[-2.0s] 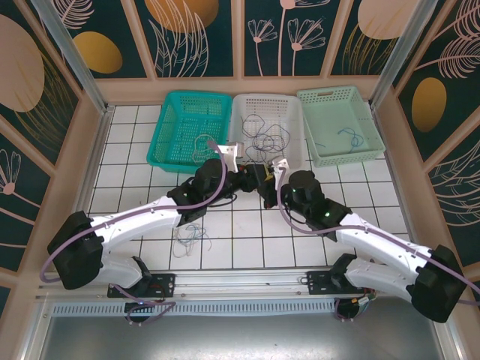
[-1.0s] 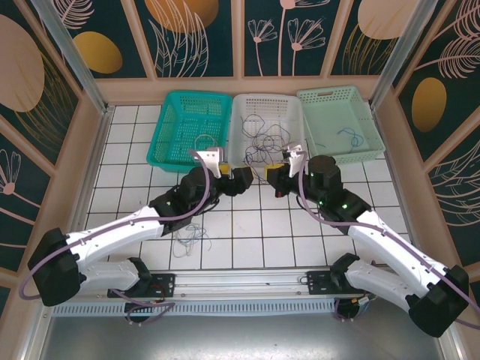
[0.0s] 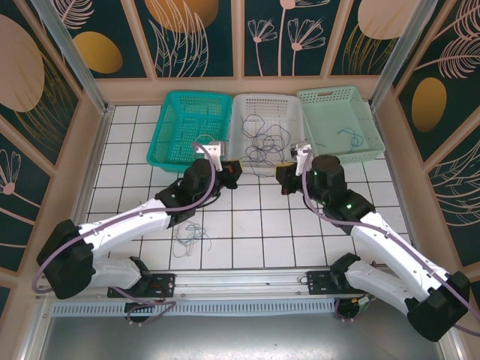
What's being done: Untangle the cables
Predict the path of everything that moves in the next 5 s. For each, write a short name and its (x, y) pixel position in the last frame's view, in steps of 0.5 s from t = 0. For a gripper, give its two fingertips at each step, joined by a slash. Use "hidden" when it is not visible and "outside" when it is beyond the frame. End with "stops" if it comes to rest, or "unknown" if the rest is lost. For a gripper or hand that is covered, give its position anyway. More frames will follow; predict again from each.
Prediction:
thin black cable: (261, 162) (260, 164) (260, 165) (259, 166) (262, 173) (262, 177) (262, 182) (262, 186) stops
robot's left gripper: (239, 161)/(239, 161) (231, 166)/(231, 166) (229, 174)/(229, 174) (213, 179)/(226, 178) (230, 164)/(243, 165) (215, 162)/(231, 163) (244, 161)/(257, 172) (252, 171)/(259, 188) (256, 179)/(260, 190) (259, 183)/(259, 183) (255, 176)/(262, 189)
robot's right gripper: (276, 167)/(276, 167) (283, 158)/(283, 158) (284, 155)/(284, 155) (282, 153)/(283, 153) (280, 156)/(280, 156) (280, 159)/(280, 159) (275, 165)/(275, 164) (273, 173)/(273, 173) (273, 173)/(273, 173) (280, 167)/(280, 167) (277, 160)/(277, 160)

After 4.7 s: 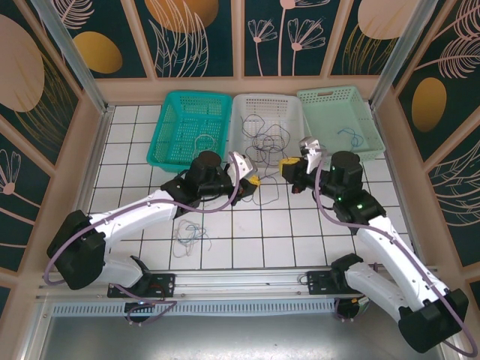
thin black cable: (262, 187) (262, 189) (260, 193) (256, 196) (254, 190) (258, 182) (259, 181) (259, 183) (257, 182) stops
robot's left gripper: (259, 181)/(259, 183) (246, 167)/(259, 186) (250, 154)/(263, 173) (263, 157)/(269, 168) (266, 165)/(266, 165) (262, 150)/(262, 150) (263, 150)/(263, 150) stops
robot's right gripper: (280, 163)/(280, 163) (277, 164)/(277, 164) (274, 173)/(274, 173) (273, 175)/(273, 174) (275, 173)/(276, 171) (275, 179)/(286, 170) (274, 181)/(285, 174) (267, 182)/(277, 171) (263, 177)/(273, 165) (264, 174)/(271, 165) (263, 171)/(263, 170)

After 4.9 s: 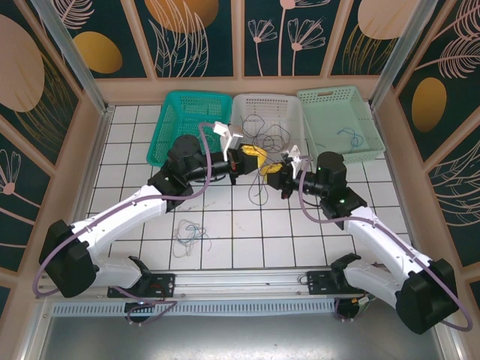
thin black cable: (259, 182) (265, 168) (271, 154) (274, 147) stops
robot's left gripper: (265, 154)/(265, 154) (242, 135)/(242, 135) (215, 105)/(215, 105) (236, 101)/(236, 101) (245, 121)/(250, 123) (228, 123)/(251, 132) (188, 159)/(213, 162) (169, 183)/(193, 176) (162, 190)/(184, 179) (164, 195)/(185, 184) (166, 195)/(187, 184)
robot's right gripper: (262, 171)/(262, 171) (282, 175)/(282, 175) (313, 174)/(313, 174) (297, 141)/(297, 141) (288, 141)/(289, 141) (270, 130)/(286, 134) (255, 142)/(270, 140) (224, 197)/(236, 186) (213, 209)/(223, 196) (197, 222)/(205, 209) (195, 234)/(201, 220)

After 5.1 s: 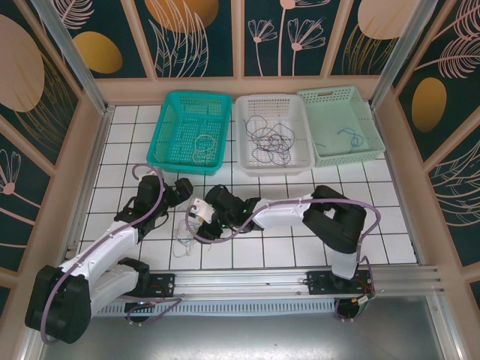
thin blue cable: (192, 233) (204, 210) (216, 188) (239, 161) (297, 146) (334, 132) (338, 126) (333, 131) (327, 137) (324, 140) (324, 140)
robot's left gripper: (166, 195)/(187, 184) (168, 195)/(188, 184) (170, 195)/(190, 185) (170, 194)/(191, 184) (172, 193)/(192, 183) (172, 193)/(192, 183) (171, 196)/(191, 185) (169, 201)/(189, 189) (166, 211)/(184, 197) (154, 196)/(173, 181) (153, 198)/(172, 183)
robot's right gripper: (196, 235)/(201, 221) (202, 223)/(202, 223) (219, 194)/(219, 194) (247, 163)/(248, 163) (301, 147)/(301, 147) (347, 137)/(347, 137) (344, 127)/(344, 127) (336, 128)/(348, 139) (280, 138)/(294, 137) (214, 216)/(223, 206) (200, 226)/(209, 217)

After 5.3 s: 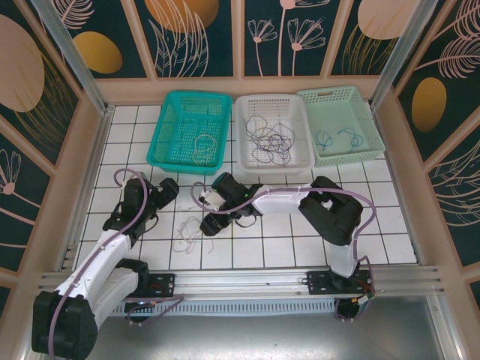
thin white cable: (189, 235) (189, 235) (189, 235) (189, 235) (194, 222) (202, 212) (208, 224) (209, 224) (210, 223) (213, 224) (215, 224)
thin white cable: (195, 236) (195, 236) (195, 236) (195, 236) (198, 222) (204, 212) (209, 223) (210, 223) (211, 222) stops
robot's left gripper: (153, 199)/(172, 184) (154, 202)/(173, 187) (158, 202)/(176, 188) (159, 202)/(176, 188) (159, 203)/(177, 188) (166, 199)/(183, 187) (189, 210)/(202, 204) (196, 207)/(207, 204) (200, 208)/(211, 208) (209, 212)/(214, 213) (207, 210)/(215, 210)
robot's right gripper: (204, 230)/(212, 222) (211, 235)/(216, 219) (205, 234)/(207, 217) (200, 231)/(200, 221) (203, 224)/(203, 224) (216, 211)/(216, 211) (218, 219)/(219, 219) (220, 220)/(220, 219) (220, 218)/(220, 218) (221, 218)/(221, 218) (224, 220)/(224, 220)

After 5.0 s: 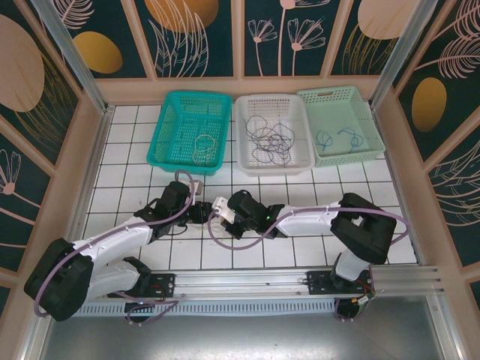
thin white cable: (215, 224) (220, 224) (221, 223) (222, 224) (222, 224) (223, 224) (223, 224) (229, 211) (243, 193) (246, 205) (243, 214)
thin white cable: (215, 223) (219, 223) (220, 222) (219, 220) (218, 217) (219, 218) (219, 216) (215, 196) (191, 161) (177, 157) (194, 151)
robot's left gripper: (207, 210)/(215, 210) (213, 215)/(222, 217) (212, 217)/(220, 218) (214, 215)/(214, 215) (208, 206)/(216, 206) (218, 210)/(228, 210) (228, 205)/(228, 205) (200, 174)/(200, 174) (171, 151)/(171, 151) (183, 158)/(183, 158) (172, 144)/(172, 144)
robot's right gripper: (224, 220)/(224, 220) (226, 217)/(226, 217) (227, 214)/(227, 214) (229, 218)/(229, 218) (232, 217)/(233, 217) (233, 217)/(233, 217) (233, 217)/(233, 217) (246, 213)/(246, 213) (263, 199)/(263, 199) (260, 206)/(260, 206) (253, 210)/(263, 204)

